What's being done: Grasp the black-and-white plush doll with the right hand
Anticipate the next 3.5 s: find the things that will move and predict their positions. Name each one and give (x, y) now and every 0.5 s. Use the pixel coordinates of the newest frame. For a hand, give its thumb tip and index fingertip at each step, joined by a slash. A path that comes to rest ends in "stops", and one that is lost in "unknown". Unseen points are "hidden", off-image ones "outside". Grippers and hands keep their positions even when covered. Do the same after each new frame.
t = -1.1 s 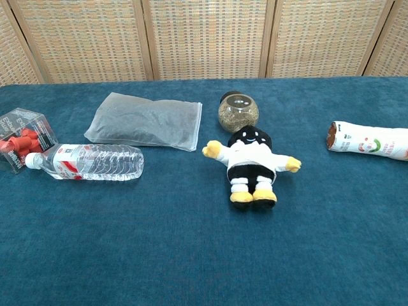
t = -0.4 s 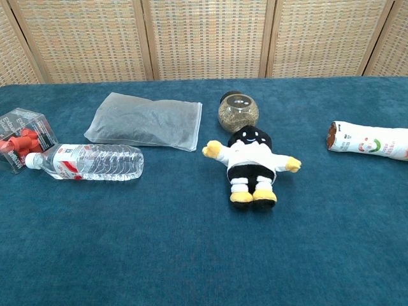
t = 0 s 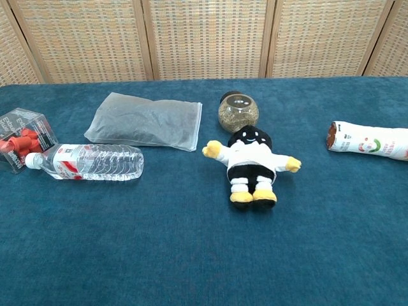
black-and-white plush doll: (251, 164) (251, 164) (251, 164) (251, 164) (251, 164) (250, 164) (251, 160) (254, 155)
right robot hand: outside outside (371, 141)/(355, 100) (321, 159)/(309, 126) (298, 167)/(289, 138) (287, 166)/(281, 145) (282, 153)/(280, 142) (283, 138)/(281, 128)

